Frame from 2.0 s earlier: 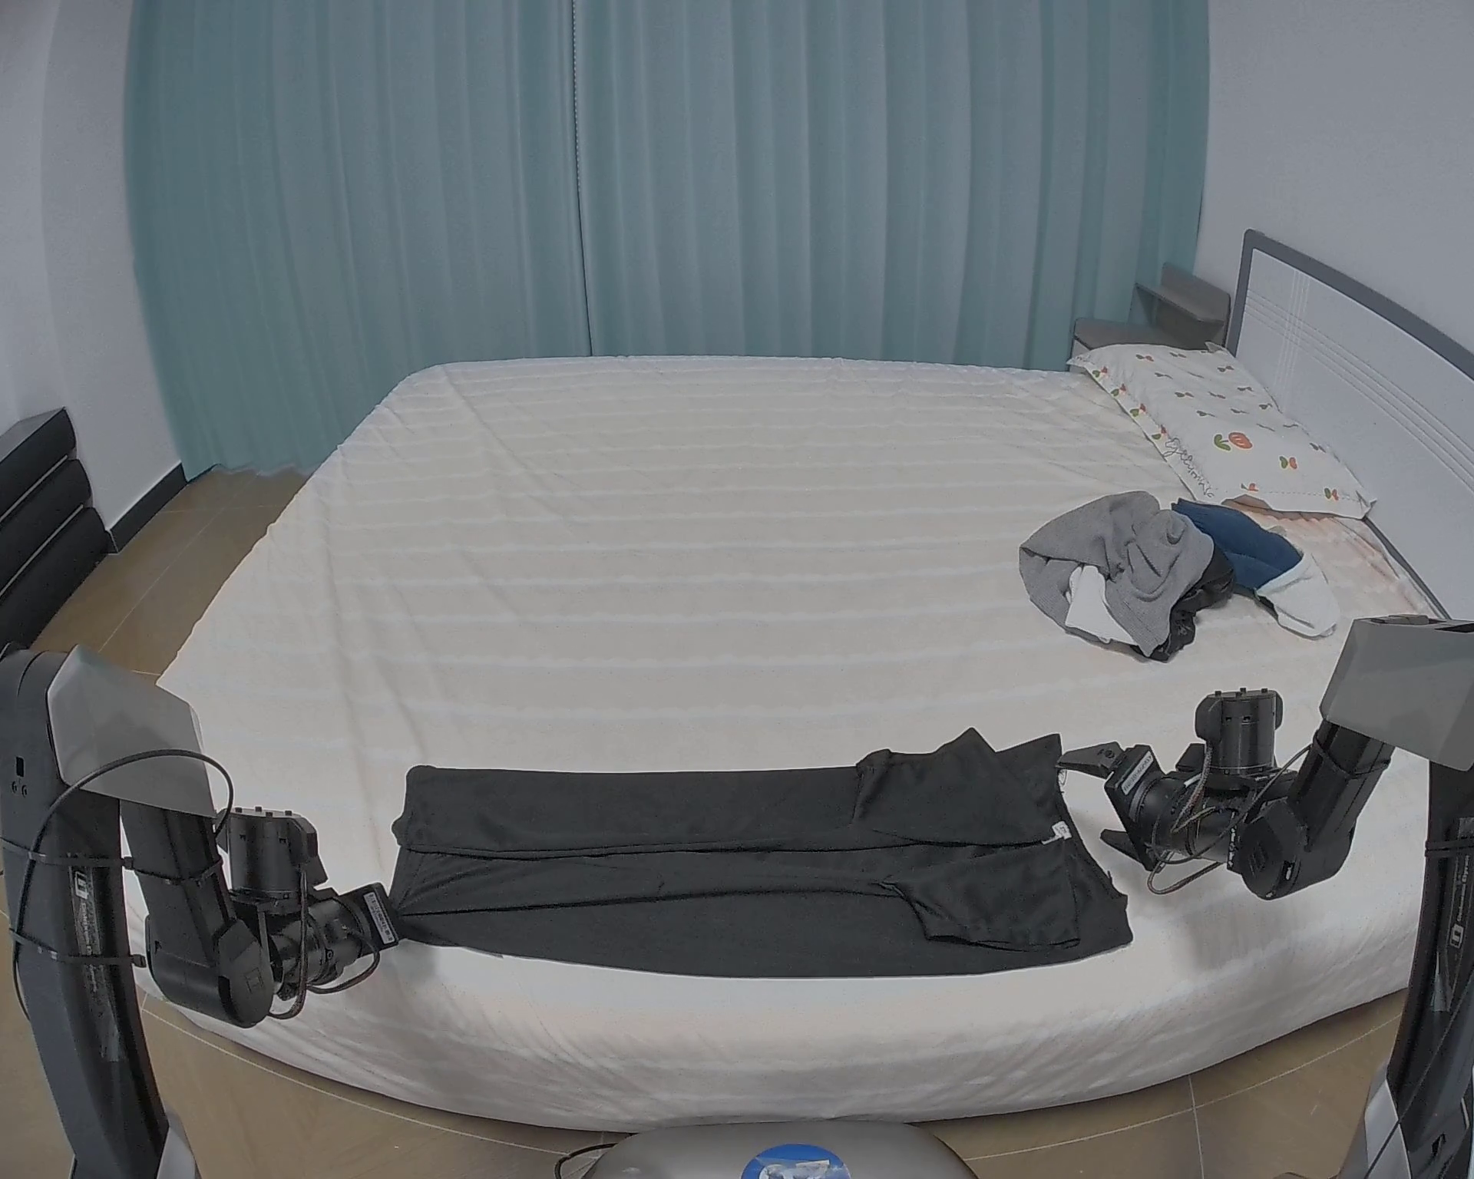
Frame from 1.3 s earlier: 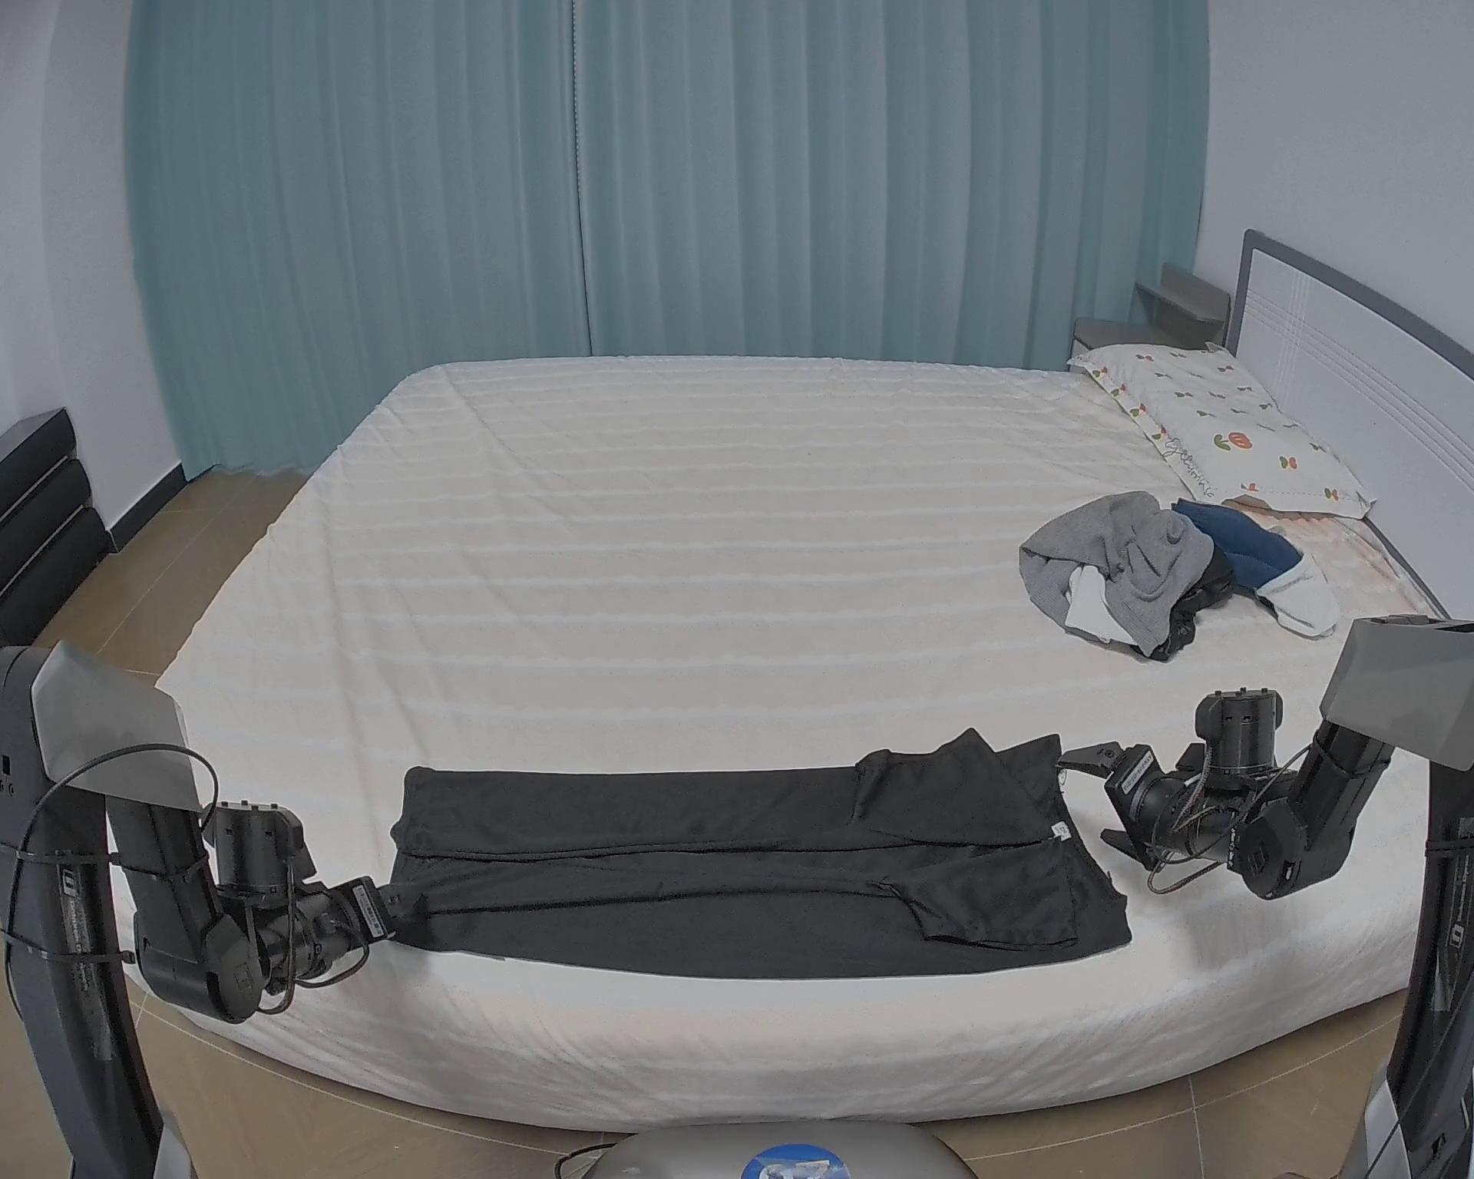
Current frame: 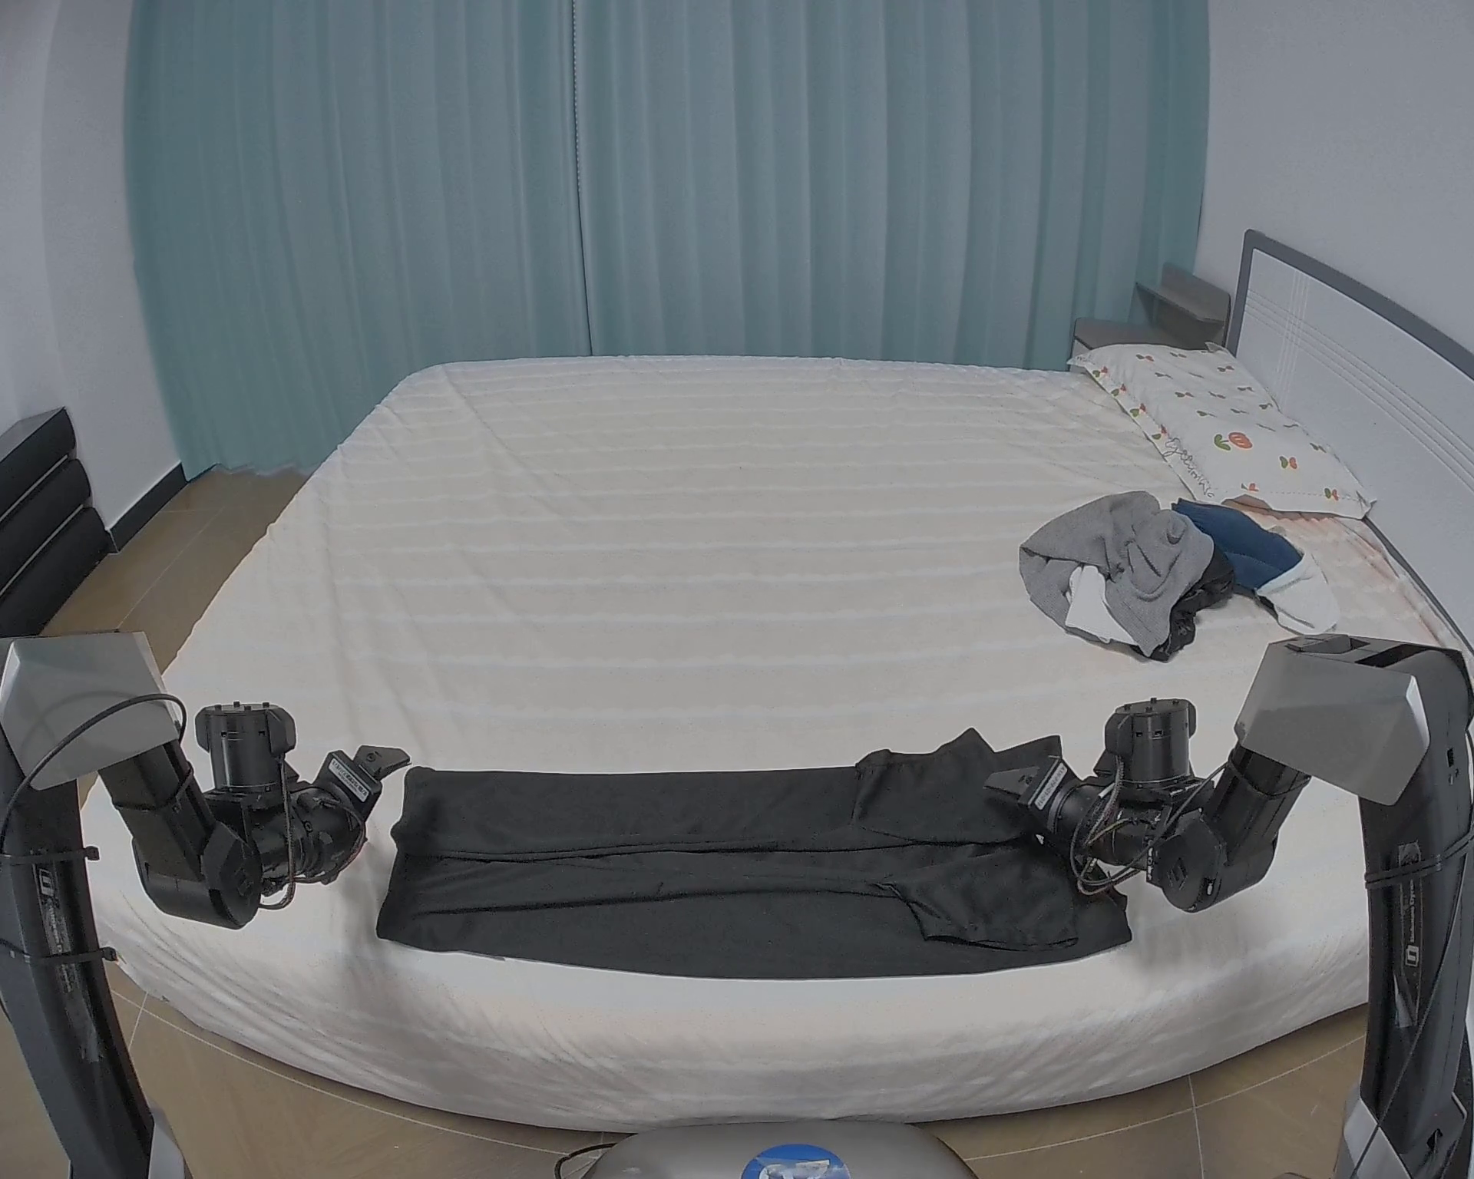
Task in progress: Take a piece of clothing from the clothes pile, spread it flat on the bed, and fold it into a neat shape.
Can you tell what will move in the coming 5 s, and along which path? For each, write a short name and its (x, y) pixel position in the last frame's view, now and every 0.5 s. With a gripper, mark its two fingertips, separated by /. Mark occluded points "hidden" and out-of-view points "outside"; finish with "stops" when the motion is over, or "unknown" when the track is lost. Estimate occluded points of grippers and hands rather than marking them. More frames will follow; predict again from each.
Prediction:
robot's left gripper: (363, 833)/(405, 758) (363, 836)/(406, 761) (371, 825)/(417, 753) (402, 826)/(467, 776) (397, 840)/(473, 810) (395, 849)/(473, 824) (401, 842)/(478, 818) (411, 847)/(477, 828) (437, 840)/(443, 838) (405, 804)/(411, 801) (394, 799)/(400, 796)
robot's right gripper: (1000, 770)/(1037, 811) (1026, 806)/(1030, 810) (1014, 780)/(1067, 835) (1034, 761)/(1081, 826) (1031, 763)/(1078, 828) (1030, 764)/(1077, 829) (1030, 764)/(1077, 830) (1030, 764)/(1077, 830) (1031, 762)/(1078, 828) (1082, 717)/(1121, 788) (1084, 718)/(1123, 789)

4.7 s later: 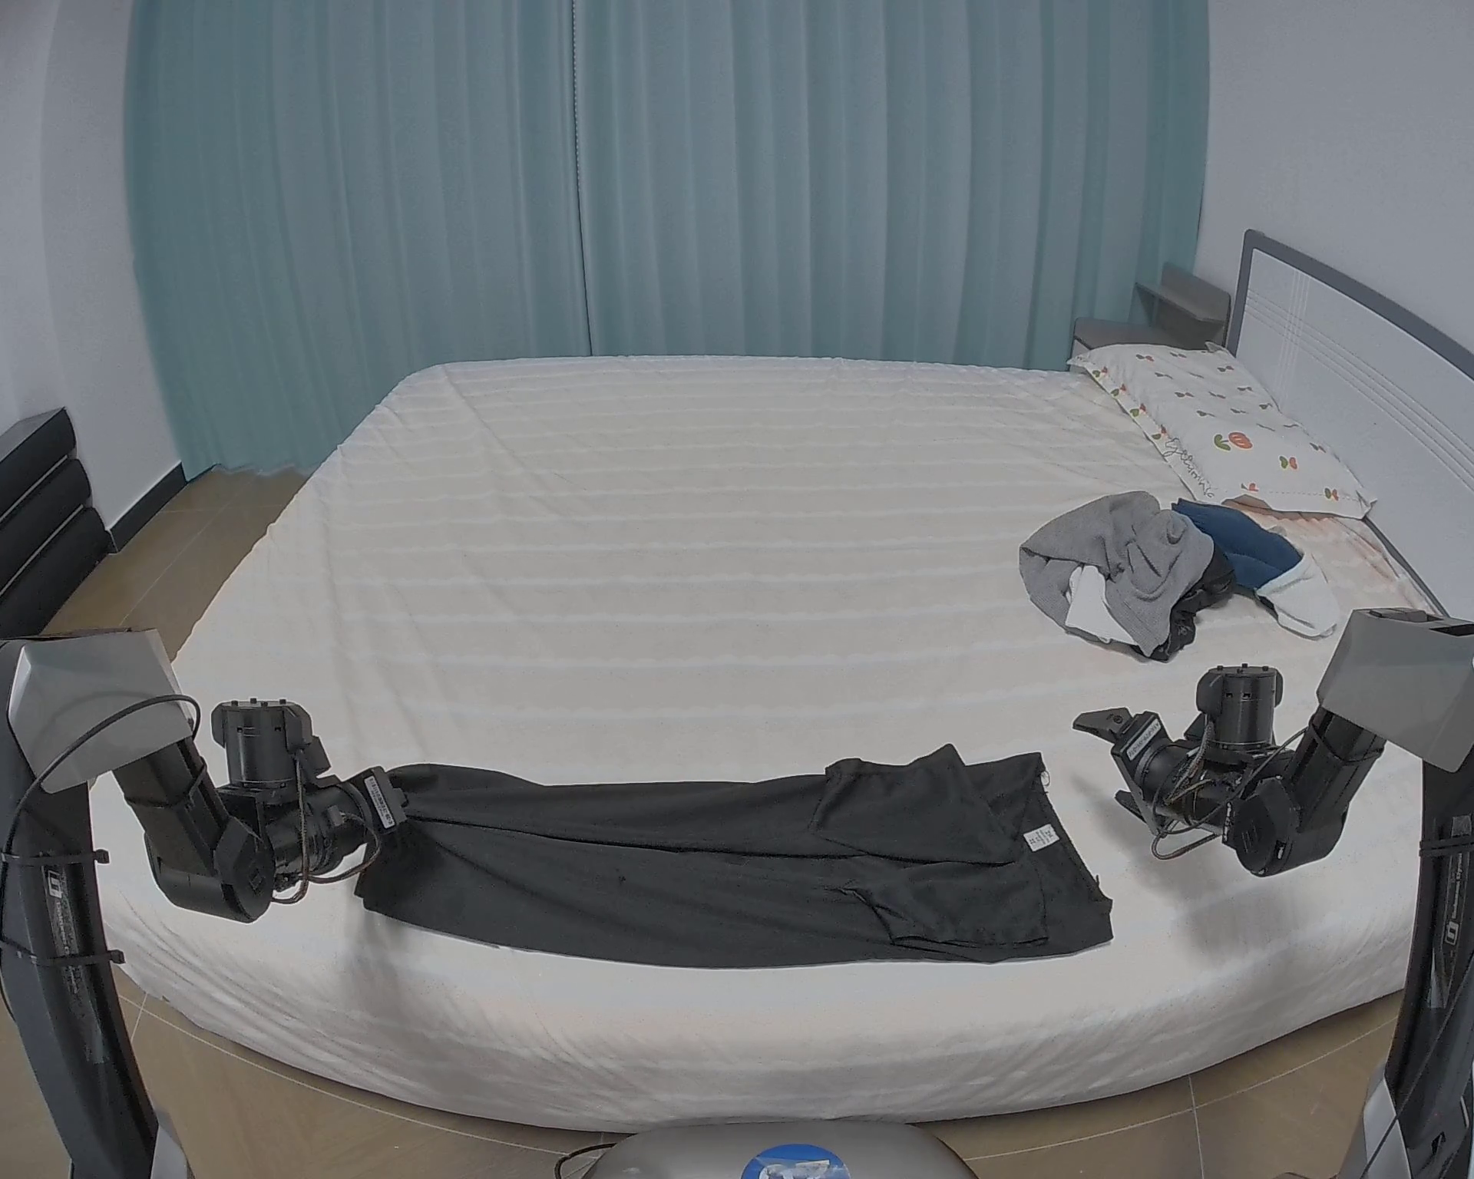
black garment: (744, 861) (744, 863) (742, 829) (736, 825) (700, 829) (651, 836) (603, 843) (603, 852) (613, 852) (660, 852) (707, 852)
robot's left gripper: (393, 797)/(400, 794) (399, 803)/(405, 799) (420, 779)/(426, 775) (447, 763)/(453, 759) (528, 746)/(536, 742) (629, 726)/(638, 722) (684, 747)/(693, 742) (649, 783)/(750, 731) (585, 795)/(672, 721) (513, 800)/(568, 710) (455, 826)/(497, 737)
robot's right gripper: (1086, 714)/(1124, 785) (1084, 719)/(1122, 791) (1079, 725)/(1118, 796) (1076, 729)/(1115, 799) (1066, 735)/(1106, 804) (1059, 737)/(1101, 807) (1058, 739)/(1099, 808) (1054, 743)/(1096, 811) (1043, 749)/(1087, 818) (1029, 750)/(1075, 818) (952, 763)/(1008, 827)

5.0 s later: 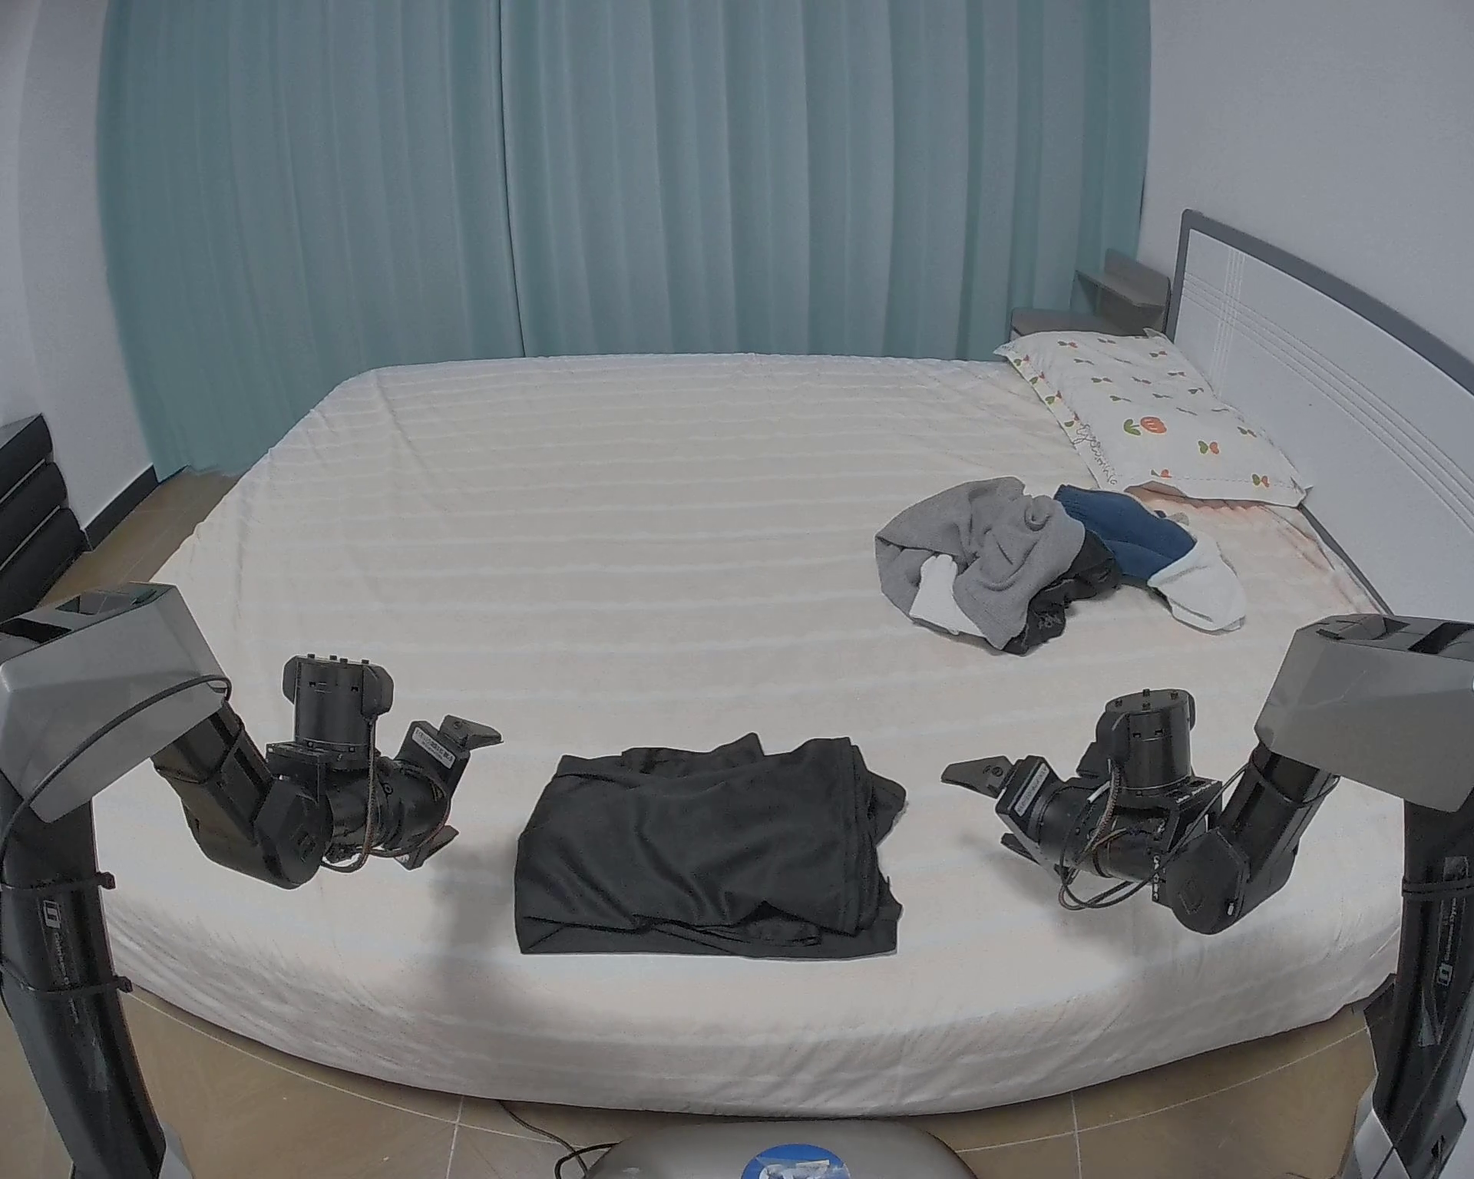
black garment: (707, 852) (815, 852) (850, 863) (850, 863) (850, 863) (854, 863) (859, 872) (862, 885) (864, 894) stops
robot's right gripper: (952, 763)/(1008, 827) (900, 824)/(969, 869) (939, 845)/(1012, 880) (950, 866)/(1024, 896) (976, 891)/(1002, 900) (1023, 899)/(1028, 900) (1007, 890)/(1064, 897) (992, 751)/(1053, 798) (988, 744)/(1038, 796) (1015, 774)/(1018, 777) (1039, 768)/(1041, 771)

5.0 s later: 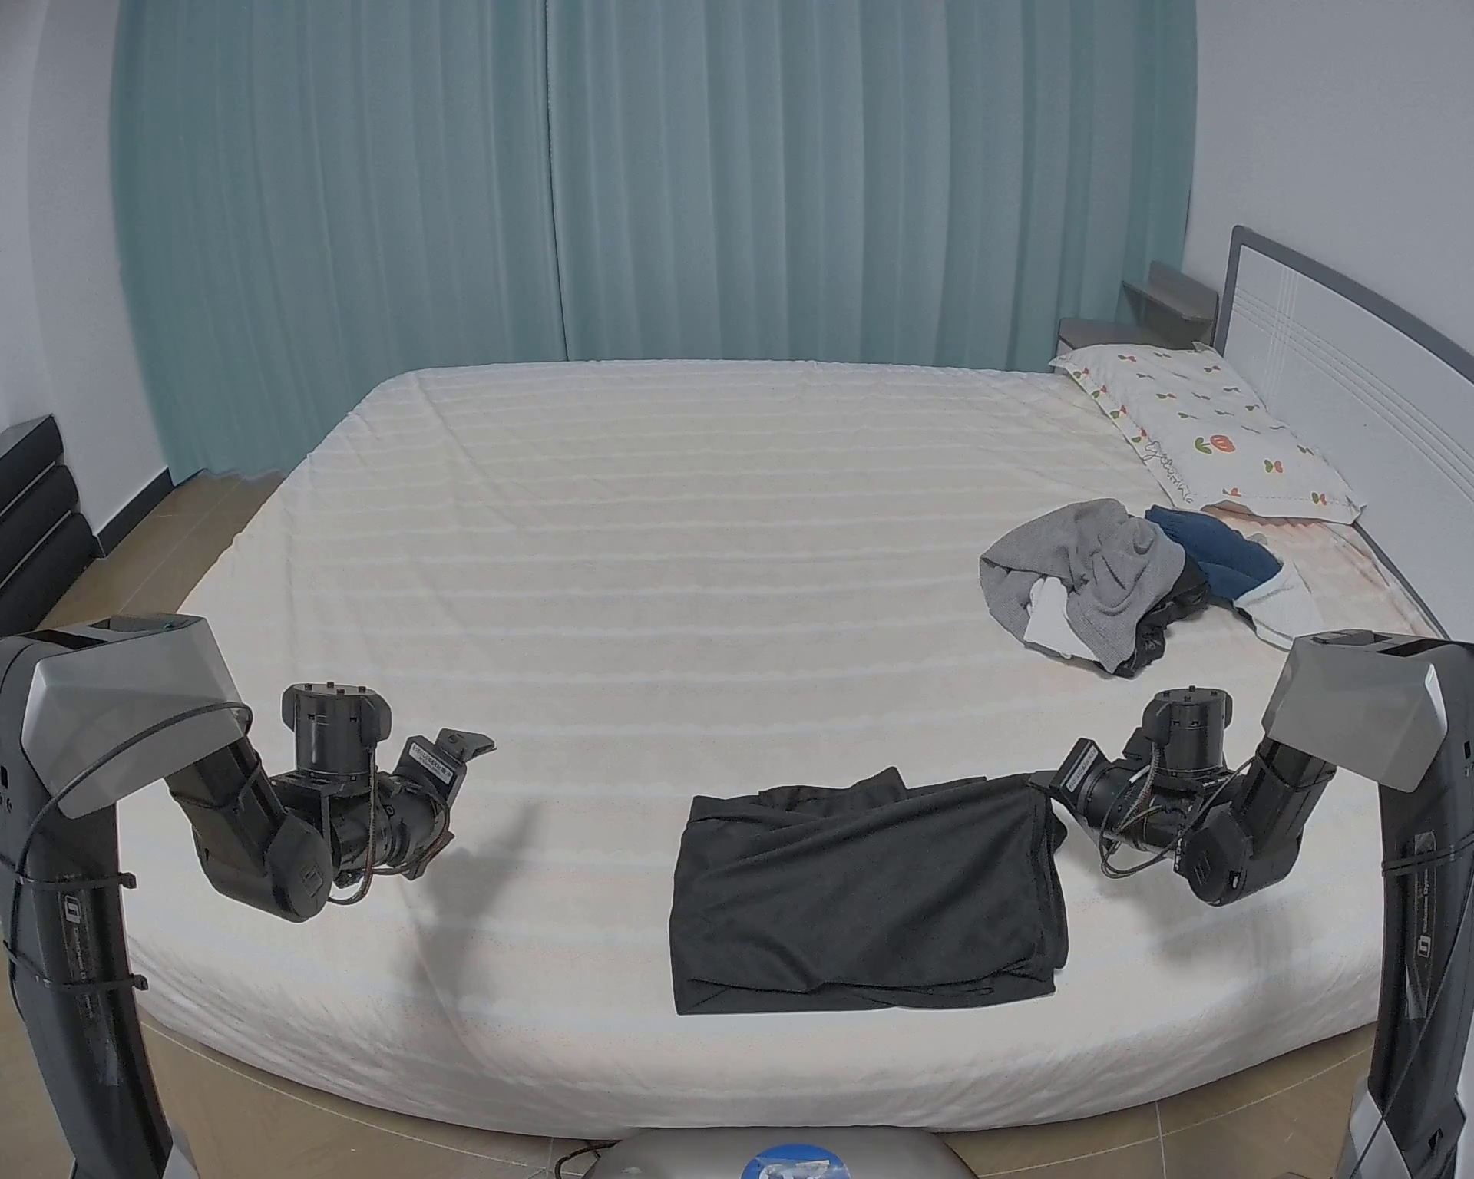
black garment: (868, 896) (865, 879) (862, 862) (859, 845) (864, 845) (868, 846) (871, 847) (872, 867) stops
robot's right gripper: (1039, 768)/(1041, 771) (1020, 760)/(1066, 816) (1001, 850)/(1059, 889) (997, 863)/(1045, 889) (1043, 901)/(1047, 902) (1066, 919)/(1070, 919) (1037, 882)/(1105, 894) (1022, 744)/(1074, 796) (1004, 740)/(1052, 794) (1029, 762)/(1031, 765) (1058, 755)/(1061, 758)

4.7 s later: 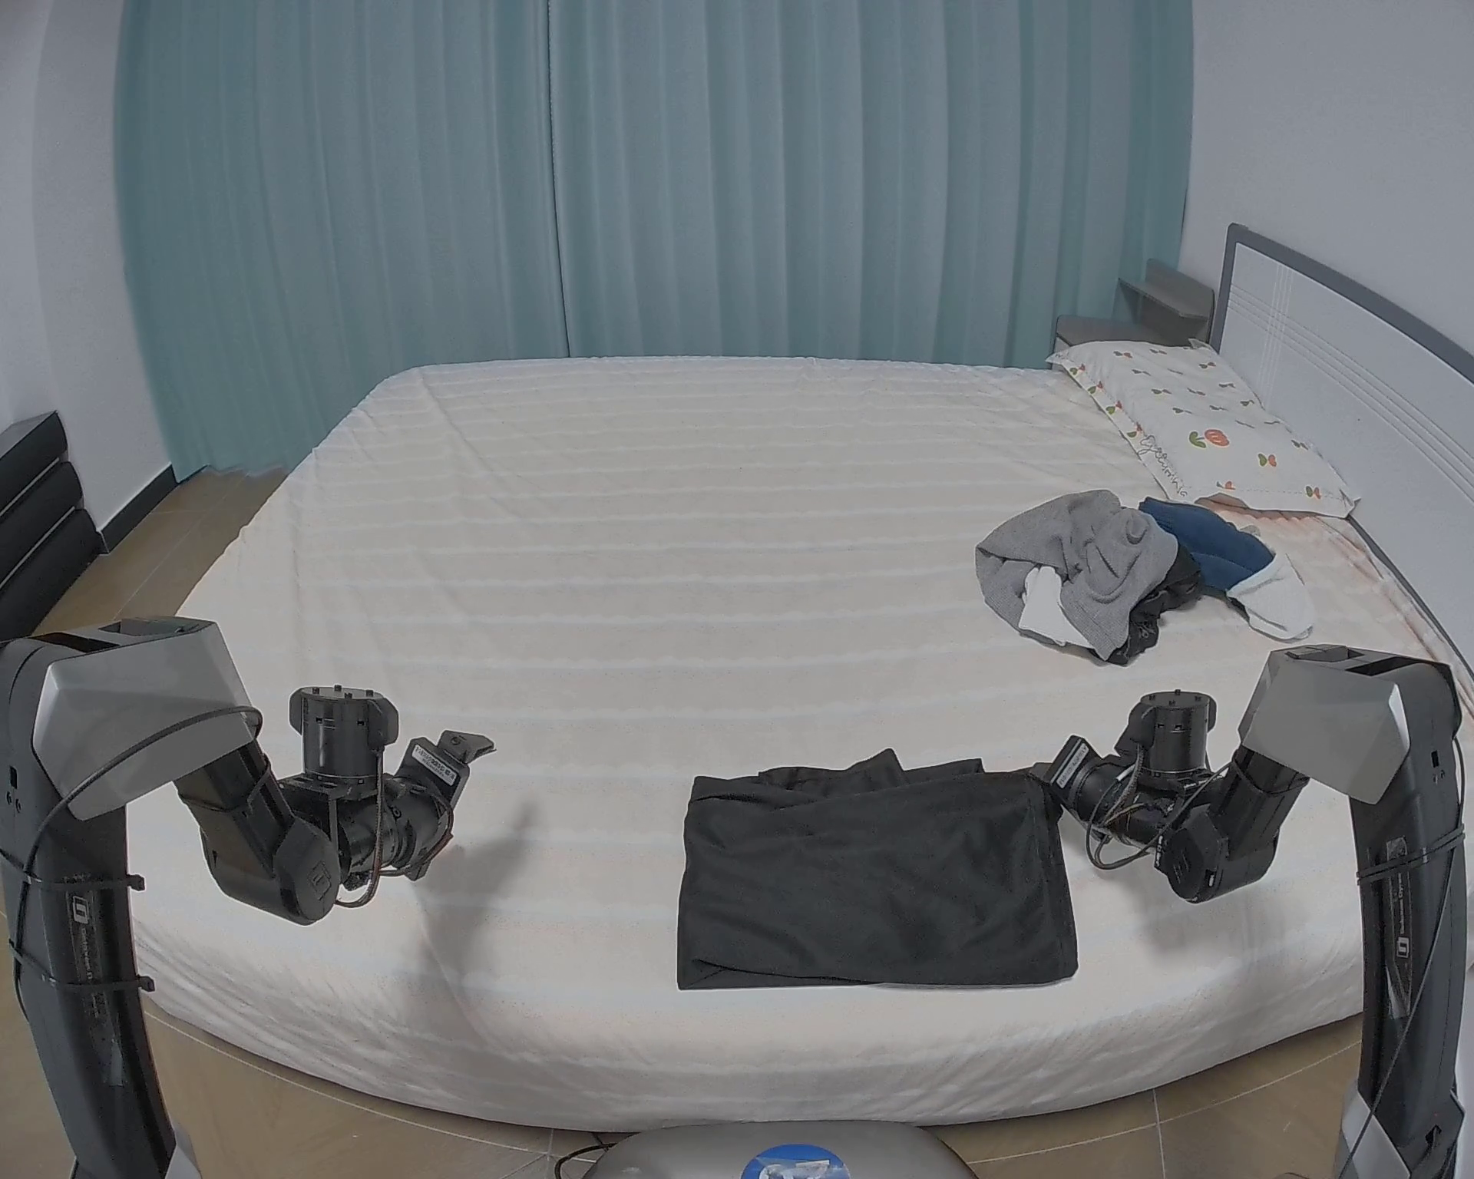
black garment: (875, 875) (876, 875) (877, 875) (877, 875) (876, 870) (872, 848) (840, 837) (789, 842) (736, 848) (684, 854) (684, 854)
robot's left gripper: (449, 830)/(489, 745) (449, 830)/(489, 745) (449, 830)/(489, 745) (450, 830)/(490, 745) (452, 827)/(493, 742) (459, 826)/(499, 741) (479, 820)/(522, 735) (495, 816)/(540, 732) (480, 821)/(543, 756) (497, 777)/(566, 728) (539, 762)/(547, 756)
robot's right gripper: (1040, 759)/(1043, 762) (1060, 754)/(1063, 757) (1041, 730)/(1080, 775) (1044, 720)/(1087, 781) (1045, 721)/(1087, 782) (1044, 720)/(1087, 782) (1049, 713)/(1092, 775) (1048, 713)/(1091, 775) (1044, 721)/(1087, 783) stops

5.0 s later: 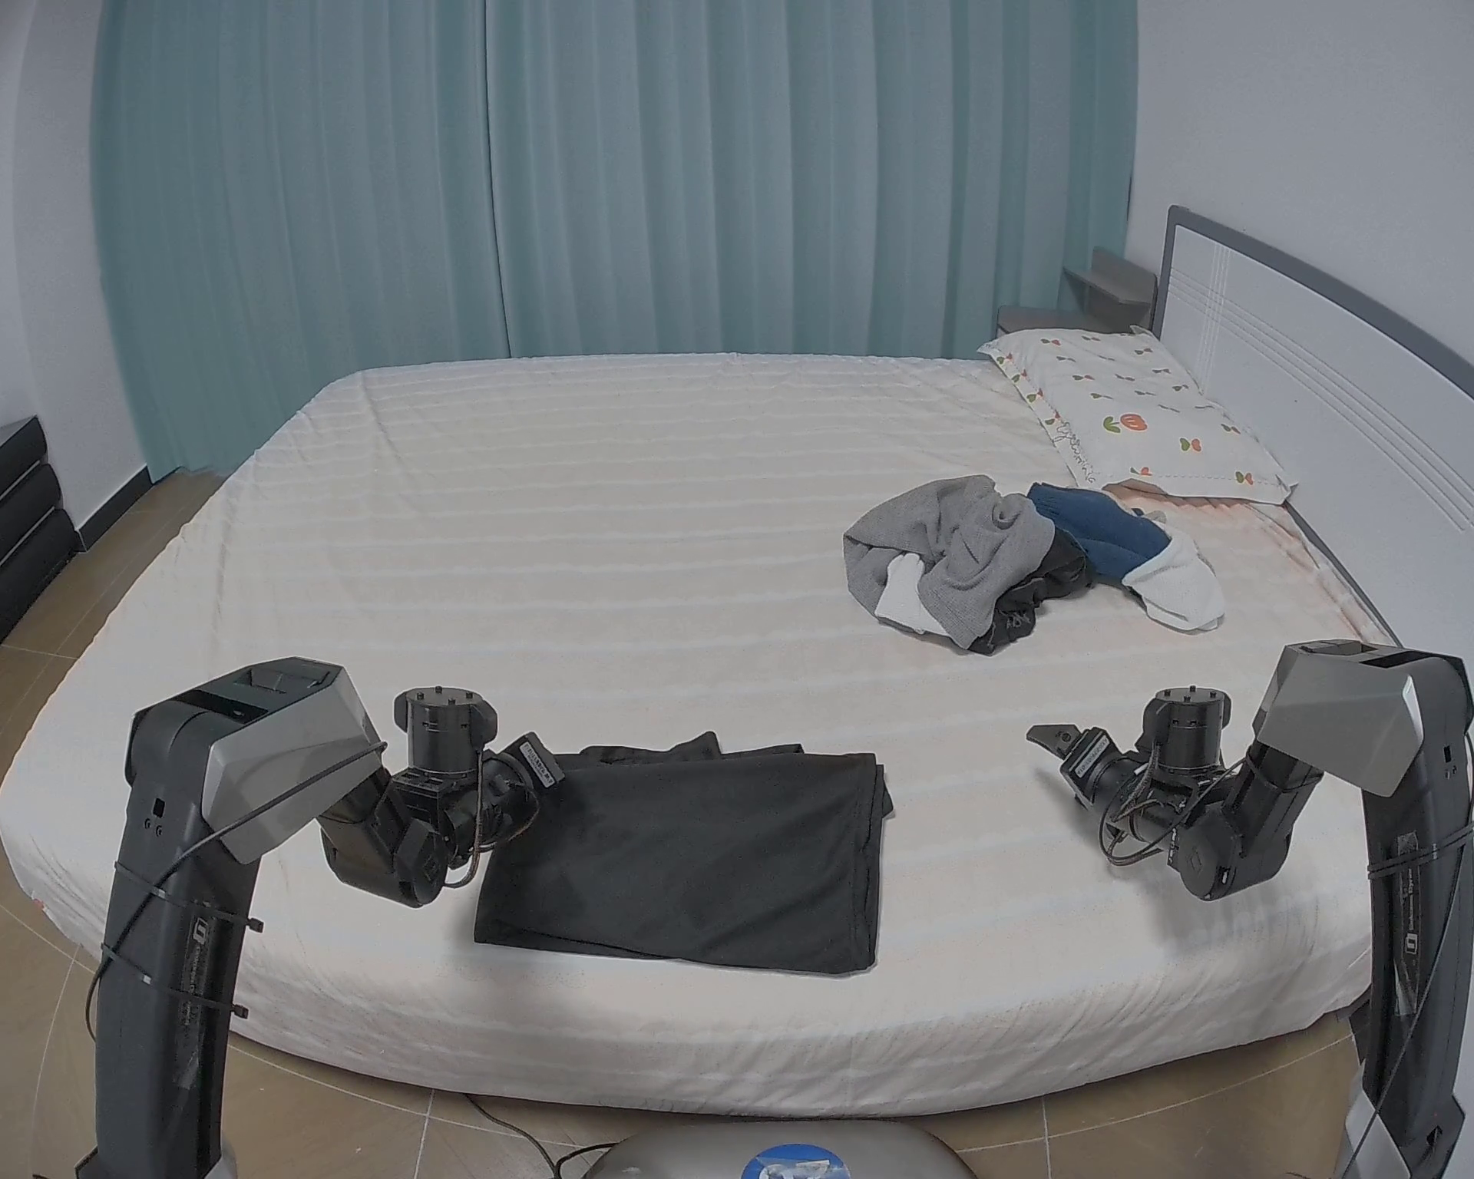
robot's left gripper: (539, 762)/(547, 756) (524, 753)/(529, 748) (486, 784)/(548, 730) (484, 812)/(551, 773) (505, 821)/(563, 793) (519, 816)/(524, 814) (509, 810)/(514, 807) (506, 800)/(510, 796) (502, 801)/(506, 797) stops

